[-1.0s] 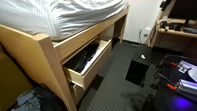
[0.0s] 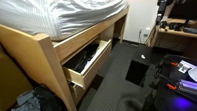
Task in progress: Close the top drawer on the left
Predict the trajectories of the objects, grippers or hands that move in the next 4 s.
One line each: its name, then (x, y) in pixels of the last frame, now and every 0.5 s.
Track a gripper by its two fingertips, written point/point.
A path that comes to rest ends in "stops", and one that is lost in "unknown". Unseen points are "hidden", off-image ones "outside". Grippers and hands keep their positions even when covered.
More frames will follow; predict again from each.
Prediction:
gripper: (157, 26)/(157, 23) (154, 41)/(155, 39) (144, 47)/(142, 50) (144, 55)/(139, 57) (139, 62)/(134, 65) (125, 66)/(119, 70) (125, 63)/(118, 66) (120, 67)/(112, 66) (117, 66)/(108, 65)

